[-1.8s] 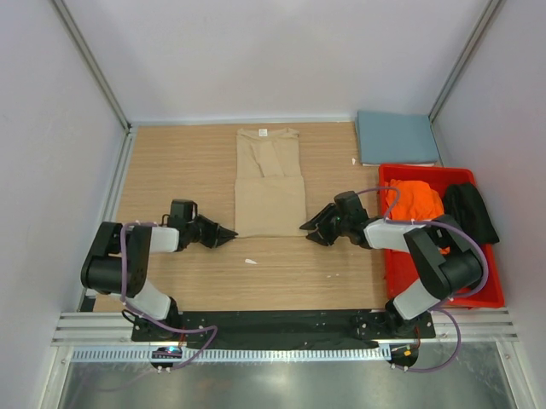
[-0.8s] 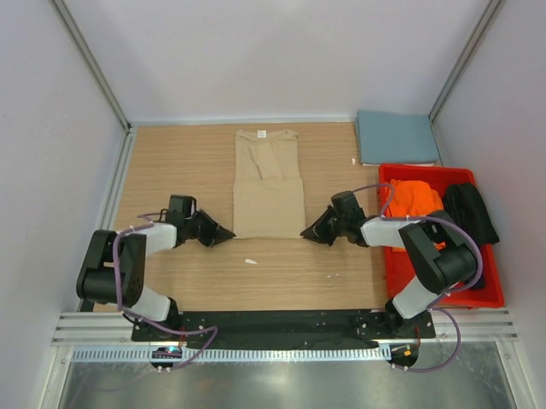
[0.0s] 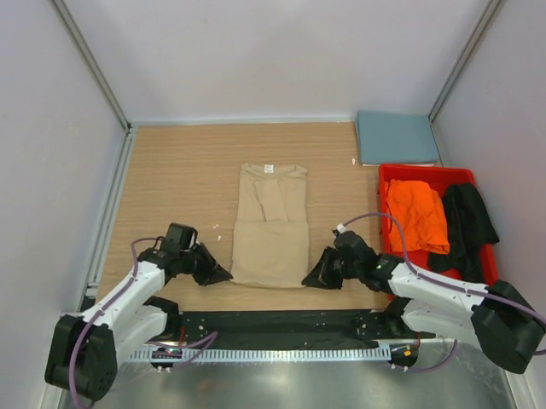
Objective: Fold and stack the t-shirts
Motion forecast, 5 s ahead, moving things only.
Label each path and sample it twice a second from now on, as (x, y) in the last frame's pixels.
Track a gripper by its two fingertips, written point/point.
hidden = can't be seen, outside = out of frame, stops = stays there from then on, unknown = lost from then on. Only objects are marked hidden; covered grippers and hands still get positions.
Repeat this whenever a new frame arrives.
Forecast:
beige t-shirt: (271, 227) (275, 217) (274, 201) (276, 191) (278, 186) (276, 200) (269, 232) (266, 239) (265, 234) (264, 227) (264, 217)
robot's left gripper: (231, 276)/(231, 276) (232, 244)/(232, 244) (245, 171)/(245, 171) (254, 154)/(254, 154) (253, 150)/(253, 150) (234, 203)/(234, 203) (220, 251)/(220, 251) (220, 237)/(220, 237) (231, 203)/(231, 203) (241, 180)/(241, 180) (251, 168)/(251, 168)
robot's right gripper: (304, 283)/(304, 283) (305, 267)/(305, 267) (301, 206)/(301, 206) (309, 191)/(309, 191) (304, 193)/(304, 193) (294, 238)/(294, 238) (306, 284)/(306, 284) (300, 269)/(300, 269) (304, 242)/(304, 242) (305, 221)/(305, 221) (305, 213)/(305, 213)

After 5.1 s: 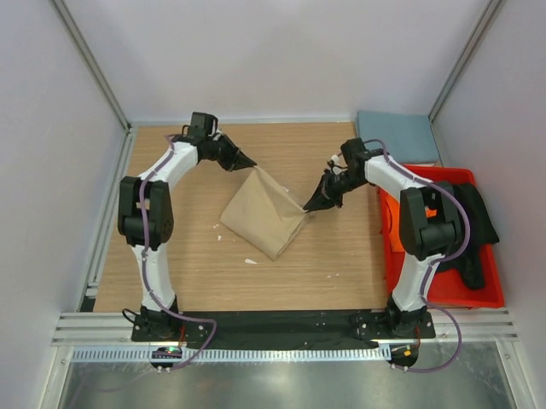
beige t-shirt: (264, 214) (269, 216) (269, 216) (269, 216) (269, 216) (269, 216) (271, 219) (276, 230) stops
robot's left gripper: (256, 164)/(256, 164) (246, 153)/(253, 147) (272, 216)/(273, 215) (282, 242)/(282, 241) (281, 233)/(284, 232) (257, 184)/(264, 181) (234, 218)/(241, 214) (229, 217)/(238, 211) (239, 204)/(246, 200) (243, 206)/(249, 203) (247, 203)/(247, 203)
robot's right gripper: (306, 210)/(306, 210) (322, 187)/(332, 192) (301, 211)/(304, 212) (310, 213)/(311, 214) (313, 208)/(320, 210) (311, 214)/(322, 219) (308, 217)/(320, 225) (310, 211)/(322, 218) (310, 206)/(318, 210) (308, 202)/(316, 207) (305, 203)/(305, 203)

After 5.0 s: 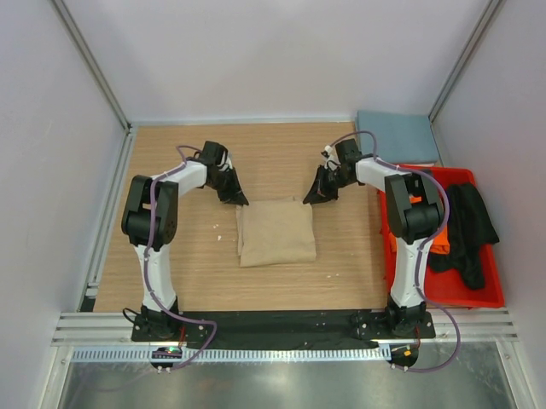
beige t-shirt: (276, 232) (275, 227) (272, 222) (271, 220) (268, 219) (264, 211) (254, 210) (253, 210) (250, 215) (246, 223) (246, 223)
robot's left gripper: (247, 203)/(247, 203) (242, 191)/(242, 191) (234, 197)/(234, 197) (230, 202)/(230, 202) (224, 203)/(224, 203) (218, 206)/(218, 206) (207, 211)/(216, 205) (207, 202)/(216, 195) (220, 213)/(227, 208) (223, 230)/(225, 229) (218, 237)/(219, 237)
robot's right gripper: (305, 203)/(306, 203) (306, 189)/(306, 189) (298, 182)/(298, 182) (289, 185)/(289, 185) (284, 179)/(284, 179) (268, 168)/(269, 169) (283, 165)/(292, 171) (292, 193)/(294, 194) (287, 240)/(290, 241) (285, 215)/(287, 216) (265, 246)/(265, 246)

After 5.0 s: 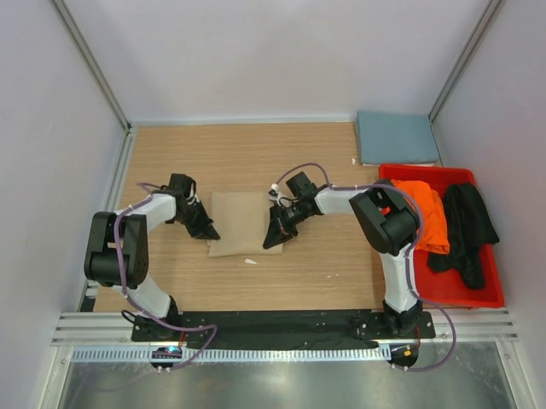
beige t-shirt: (246, 223) (246, 223) (244, 227) (240, 236) (241, 240) (245, 240) stops
robot's left gripper: (218, 237)/(219, 237) (219, 228)/(223, 225) (261, 238)/(261, 238) (253, 244)/(255, 243) (256, 252)/(257, 252) (251, 271)/(252, 270) (210, 231)/(218, 223) (208, 239)/(214, 234) (242, 224)/(257, 227) (285, 259)/(291, 270) (280, 253)/(285, 264)
robot's right gripper: (265, 246)/(265, 246) (272, 245)/(273, 245) (271, 247)/(271, 247) (284, 254)/(284, 255) (261, 234)/(261, 234) (268, 238)/(269, 239) (258, 203)/(263, 206) (253, 198)/(257, 202) (285, 177)/(298, 186) (316, 211)/(335, 216) (320, 224)/(338, 230)

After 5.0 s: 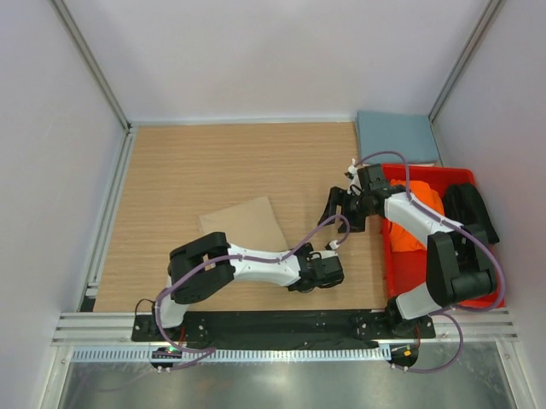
beige t-shirt: (246, 239) (246, 239) (247, 241) (251, 244) (262, 236) (293, 213) (349, 165) (362, 139) (371, 129) (373, 125) (377, 124)
robot's left gripper: (280, 253)/(284, 264) (281, 253)/(281, 253) (274, 237)/(274, 237) (268, 237)/(268, 237) (268, 236)/(269, 238) (240, 213)/(252, 218) (239, 226)/(251, 230) (239, 228)/(250, 231) (239, 231)/(250, 234) stops
robot's right gripper: (319, 224)/(338, 230) (314, 224)/(334, 232) (294, 204)/(309, 217) (268, 213)/(283, 227) (267, 223)/(267, 223) (309, 192)/(310, 191) (360, 138)/(361, 137) (367, 109)/(368, 109) (372, 99)/(373, 98) (376, 92)/(377, 91) (382, 94)/(383, 93)

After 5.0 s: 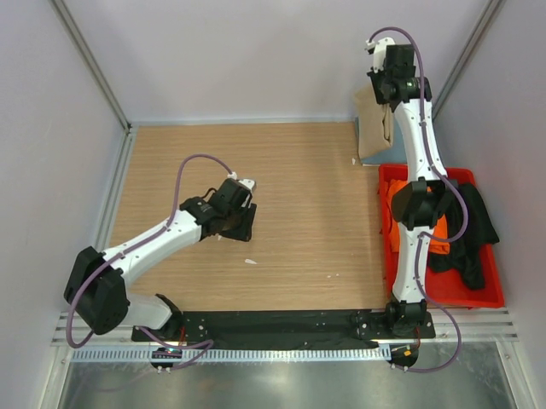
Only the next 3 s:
beige t-shirt: (377, 124) (382, 125) (387, 127) (395, 133) stops
robot's left gripper: (240, 233)/(250, 235) (240, 237)/(250, 239) (240, 240)/(250, 243) (237, 246)/(247, 248) (235, 239)/(245, 240) (230, 236)/(243, 236) (237, 253)/(249, 247)
robot's right gripper: (383, 94)/(384, 93) (383, 101)/(384, 101) (396, 100)/(397, 99) (401, 117)/(417, 112) (397, 83)/(427, 80) (286, 147)/(313, 146) (301, 243)/(319, 252)

